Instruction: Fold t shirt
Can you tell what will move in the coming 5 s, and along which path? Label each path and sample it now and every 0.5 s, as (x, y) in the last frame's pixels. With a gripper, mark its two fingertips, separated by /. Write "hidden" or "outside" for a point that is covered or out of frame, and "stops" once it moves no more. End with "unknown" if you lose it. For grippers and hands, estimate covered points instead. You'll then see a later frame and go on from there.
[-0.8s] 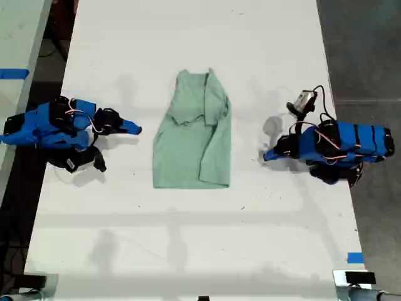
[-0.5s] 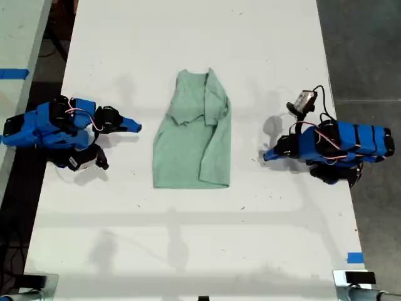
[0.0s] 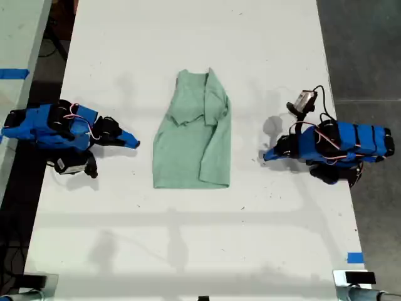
green t-shirt: (194, 135) (194, 135) (194, 135) (190, 137) (189, 140) (199, 142) (202, 140) stops
robot's left gripper: (138, 145)/(138, 145) (141, 153)/(151, 152) (151, 163)/(161, 161) (157, 163)/(157, 163) (166, 163)/(167, 163) (197, 171)/(197, 171) (204, 159)/(211, 160) (200, 133)/(200, 133) (141, 107)/(141, 107) (137, 137)/(137, 137) (137, 138)/(137, 138)

